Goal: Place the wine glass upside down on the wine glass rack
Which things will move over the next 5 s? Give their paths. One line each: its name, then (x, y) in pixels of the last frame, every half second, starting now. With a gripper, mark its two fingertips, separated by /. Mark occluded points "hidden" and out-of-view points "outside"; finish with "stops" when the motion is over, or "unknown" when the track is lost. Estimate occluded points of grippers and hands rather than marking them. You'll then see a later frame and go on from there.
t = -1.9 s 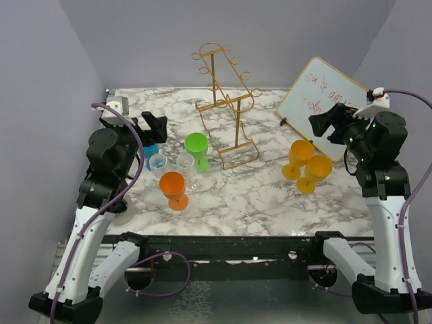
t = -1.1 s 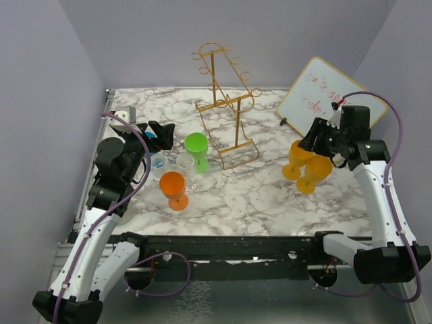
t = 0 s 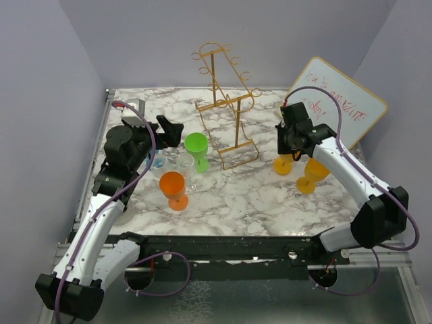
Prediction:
yellow wine glass: (288, 152) (310, 109) (294, 104) (278, 98) (262, 92) (262, 95) (263, 96) (264, 91) (215, 47) (186, 55) (179, 68)
robot's left gripper: (159, 124)/(182, 124) (167, 116)/(188, 114) (184, 97)/(201, 94) (218, 95)/(228, 87) (236, 97)/(243, 90) (238, 88)/(242, 82) (241, 86)/(243, 82) (244, 79)/(244, 79) (202, 30)/(202, 30) (179, 37)/(180, 37) (173, 53)/(173, 53)
robot's right gripper: (281, 149)/(281, 149) (308, 112)/(308, 112) (300, 93)/(300, 93) (277, 99)/(277, 99) (274, 101)/(274, 101) (273, 105)/(273, 105) (272, 106)/(272, 106) (272, 112)/(271, 108) (273, 116)/(276, 112) (273, 121)/(280, 118) (270, 125)/(279, 122)

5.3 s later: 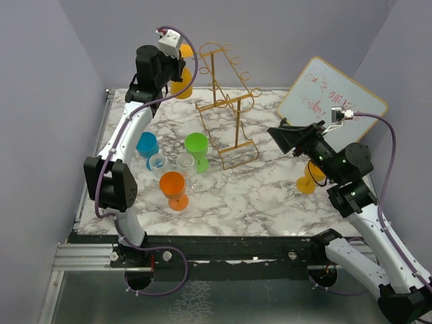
yellow wine glass: (182, 76) (184, 80) (186, 77) (188, 74) (192, 75) (196, 75) stops
yellow wine glass: (315, 173) (315, 173) (315, 173) (315, 173) (315, 173) (315, 173) (315, 173) (315, 173) (315, 173) (308, 170) (303, 151)
robot's left gripper: (182, 61)/(183, 61) (187, 66)/(187, 66) (190, 65)/(191, 65) (190, 62)/(190, 62) (194, 64)/(194, 64) (190, 66)/(195, 68) (169, 74)/(189, 81) (163, 98)/(184, 104) (165, 113)/(185, 119) (161, 115)/(183, 121) (164, 114)/(186, 118)
robot's right gripper: (270, 127)/(279, 125) (271, 126)/(279, 124) (270, 127)/(278, 124) (269, 127)/(278, 124) (268, 126)/(277, 124) (268, 126)/(276, 125) (265, 128)/(275, 128) (286, 138)/(302, 144) (301, 156)/(318, 161) (300, 164)/(301, 164) (297, 143)/(297, 143)

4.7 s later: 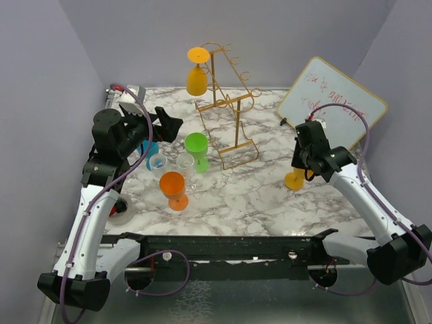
yellow wine glass: (303, 168) (303, 139) (309, 115) (308, 102) (299, 99) (289, 99) (283, 97) (280, 97) (279, 97) (257, 86) (208, 83)
robot's left gripper: (159, 115)/(182, 120) (168, 109)/(189, 115) (198, 104)/(209, 106) (233, 96)/(240, 95) (258, 98)/(263, 92) (260, 85)/(261, 79) (261, 82)/(262, 79) (262, 80)/(263, 78) (262, 78)/(262, 77) (244, 68)/(244, 68) (190, 53)/(191, 53)
robot's right gripper: (297, 160)/(297, 160) (301, 132)/(301, 132) (317, 118)/(317, 118) (322, 111)/(322, 111) (312, 110)/(312, 110) (302, 109)/(302, 109) (295, 108)/(295, 108) (294, 110)/(294, 110) (289, 114)/(289, 114) (286, 124)/(288, 118) (291, 130)/(295, 124)

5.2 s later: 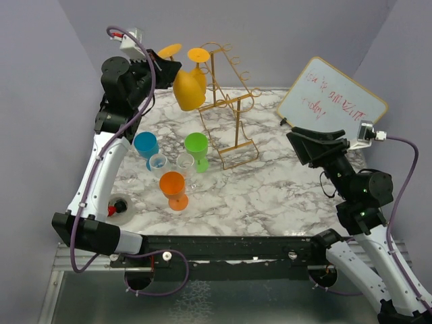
yellow wine glass: (184, 82) (184, 91) (186, 91) (190, 91) (194, 90) (197, 90) (200, 89) (204, 89) stops
robot's left gripper: (178, 62)/(178, 62) (185, 76)/(185, 76) (191, 77)/(191, 77) (197, 79)/(197, 80) (198, 75)/(198, 75) (199, 75)/(200, 76) (201, 78)/(202, 78) (203, 79)/(206, 81) (189, 85)/(203, 92) (171, 105)/(191, 107) (173, 135)/(187, 133)
robot's right gripper: (289, 131)/(293, 126) (287, 131)/(292, 127) (288, 130)/(293, 127) (285, 129)/(291, 126) (285, 129)/(291, 126) (285, 129)/(291, 126) (285, 129)/(290, 126) (285, 129)/(290, 126) (284, 131)/(290, 129) (272, 135)/(282, 136) (267, 142)/(276, 143)

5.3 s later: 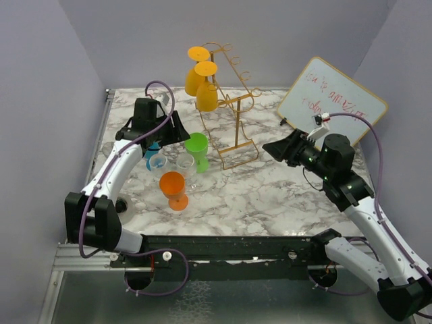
green wine glass: (198, 151) (204, 149) (195, 135) (181, 93) (206, 89) (257, 111) (272, 118) (275, 122) (272, 123) (270, 126) (266, 136)
robot's left gripper: (178, 139)/(189, 136) (190, 143)/(190, 143) (182, 133)/(182, 133) (158, 89)/(158, 89) (178, 83)/(178, 83) (230, 102)/(230, 102) (246, 110)/(246, 110) (249, 114)/(249, 114) (249, 114)/(249, 114) (237, 123)/(247, 136) (207, 127)/(226, 147)
robot's right gripper: (265, 145)/(273, 147) (262, 147)/(270, 150) (261, 147)/(269, 150) (260, 139)/(269, 142) (261, 133)/(264, 133) (270, 134)/(266, 134) (288, 123)/(277, 124) (297, 111)/(288, 114) (288, 108)/(287, 109) (287, 110)/(287, 110) (284, 118)/(284, 118)

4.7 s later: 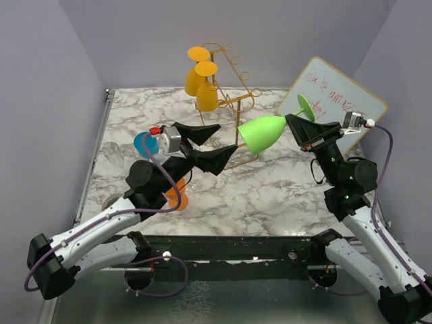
green wine glass: (270, 129) (271, 134) (283, 128) (275, 109) (268, 79) (252, 72) (242, 73) (238, 75) (236, 77) (235, 79) (236, 80)
robot's left gripper: (221, 126)/(237, 144) (203, 120)/(224, 137) (181, 119)/(208, 123) (167, 113)/(198, 118) (173, 118)/(203, 126) stops
robot's right gripper: (288, 114)/(288, 114) (286, 117)/(286, 117) (293, 114)/(293, 114) (285, 93)/(285, 93) (271, 68)/(271, 68) (251, 64)/(251, 64) (240, 66)/(241, 66) (235, 64)/(235, 64) (233, 68)/(233, 68) (230, 72)/(231, 70) (233, 83)/(239, 74)

